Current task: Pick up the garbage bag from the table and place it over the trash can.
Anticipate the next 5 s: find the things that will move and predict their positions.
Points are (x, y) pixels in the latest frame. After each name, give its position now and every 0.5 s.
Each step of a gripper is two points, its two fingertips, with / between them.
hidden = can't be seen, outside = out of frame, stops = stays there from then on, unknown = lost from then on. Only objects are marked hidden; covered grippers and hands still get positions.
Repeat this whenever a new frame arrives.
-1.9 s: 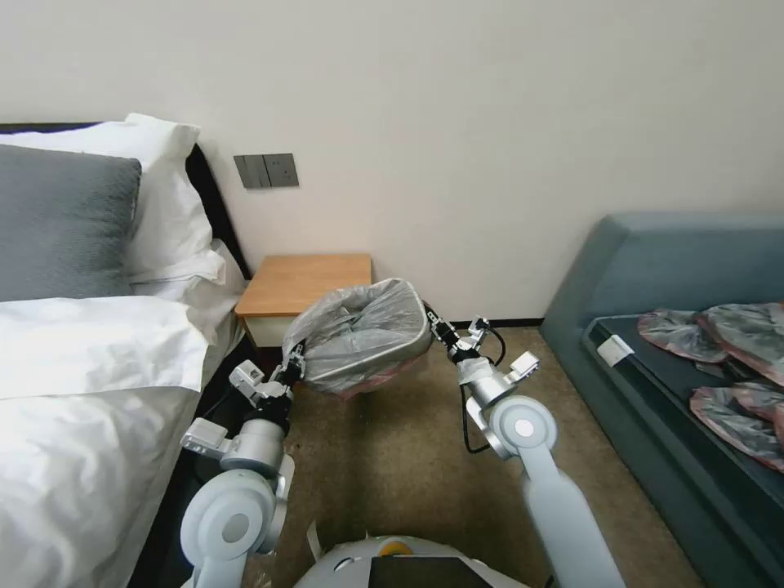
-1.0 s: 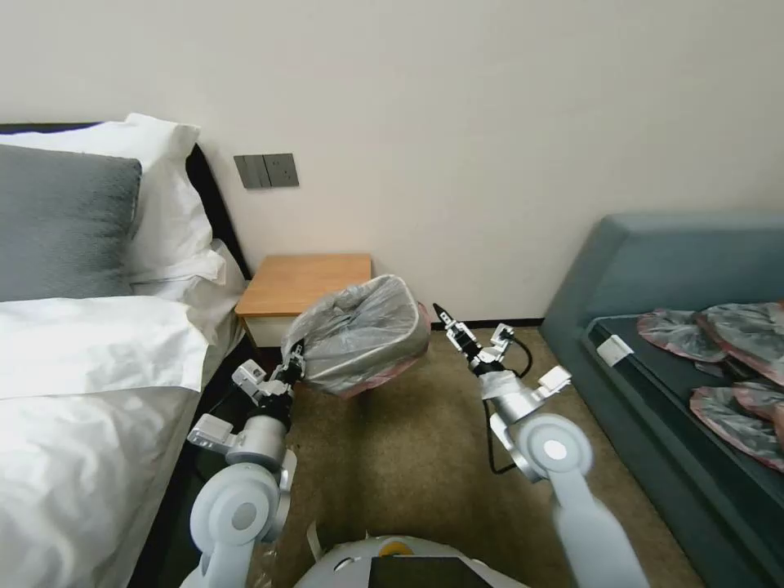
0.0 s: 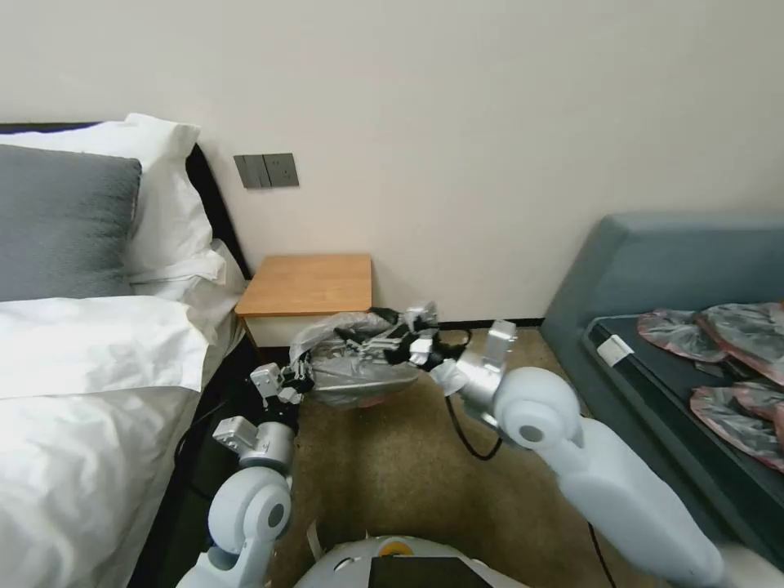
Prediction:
translucent gray garbage bag: (356, 358) (360, 365) (362, 371) stops
pale green trash can: (356, 360) (359, 368) (361, 375) stops
robot's left gripper: (303, 344)/(307, 343) (309, 347)/(312, 347) (312, 350)/(316, 349) (313, 348)/(317, 348) (315, 346)/(318, 346) (317, 343)/(321, 343) (319, 342)/(323, 342) (321, 342)/(325, 342) (321, 346)/(325, 346) (320, 348)/(323, 349) (318, 352)/(322, 352)
robot's right gripper: (376, 308)/(341, 328) (337, 345)/(323, 362) (344, 366)/(344, 366) (337, 368)/(337, 368) (348, 370)/(347, 370) (345, 371)/(345, 372) (348, 372)/(348, 372) (351, 368)/(351, 368) (347, 369)/(347, 369) (353, 372)/(353, 372) (353, 367)/(353, 367)

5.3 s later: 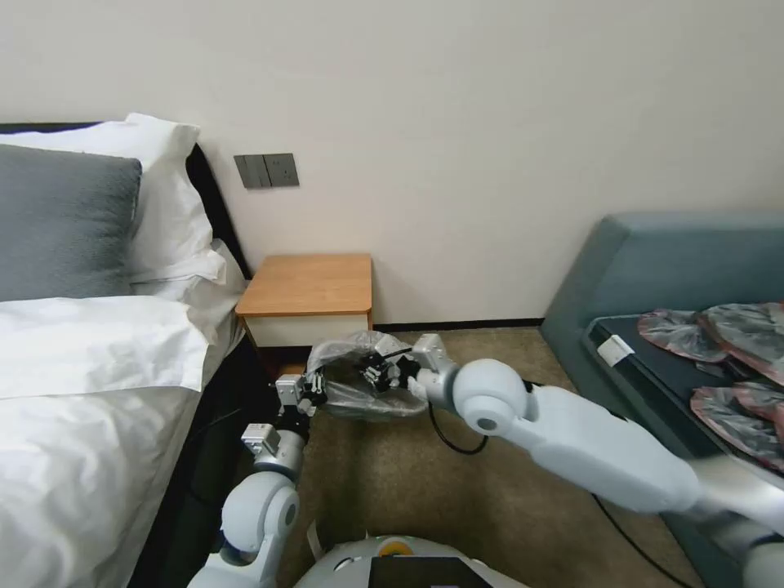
translucent gray garbage bag: (368, 375) (369, 381) (366, 389) (363, 397) (366, 410) (371, 420) stops
pale green trash can: (368, 377) (369, 383) (366, 393) (363, 400) (366, 413) (371, 423) stops
robot's left gripper: (319, 356)/(322, 356) (319, 364)/(322, 363) (318, 373)/(321, 372) (316, 380)/(319, 379) (313, 394)/(316, 394) (326, 407)/(329, 407) (329, 415)/(332, 414) (319, 419)/(341, 413) (304, 419)/(341, 411) (283, 390)/(326, 388) (276, 386)/(325, 387)
robot's right gripper: (358, 361)/(353, 367) (390, 342)/(366, 361) (429, 321)/(389, 343) (456, 335)/(414, 349) (468, 343)/(424, 354) (465, 344)/(422, 354) (463, 346)/(421, 356) (464, 346)/(422, 356) (465, 347)/(423, 356) (485, 359)/(442, 364) (518, 384)/(472, 385)

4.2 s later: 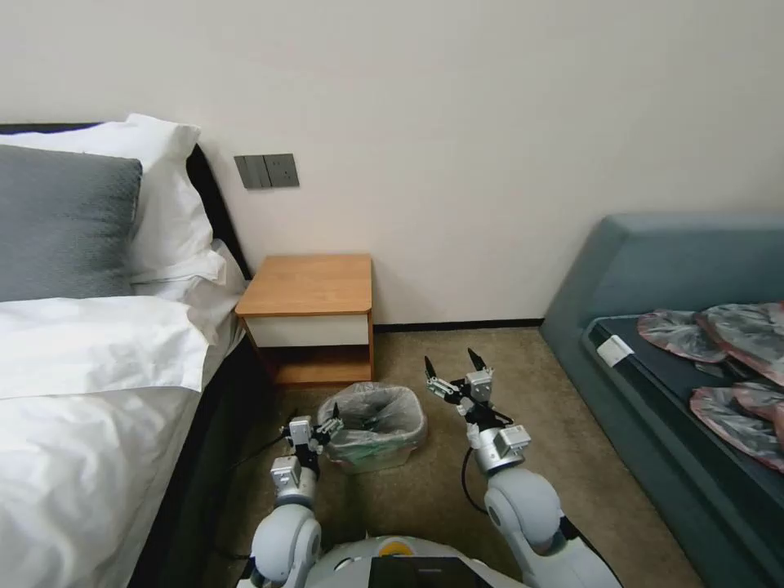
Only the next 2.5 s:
robot's left gripper: (299, 410)/(337, 404) (277, 382)/(323, 382) (274, 388)/(323, 388) stops
robot's right gripper: (467, 350)/(426, 358) (498, 368)/(454, 371) (522, 390)/(476, 390) stops

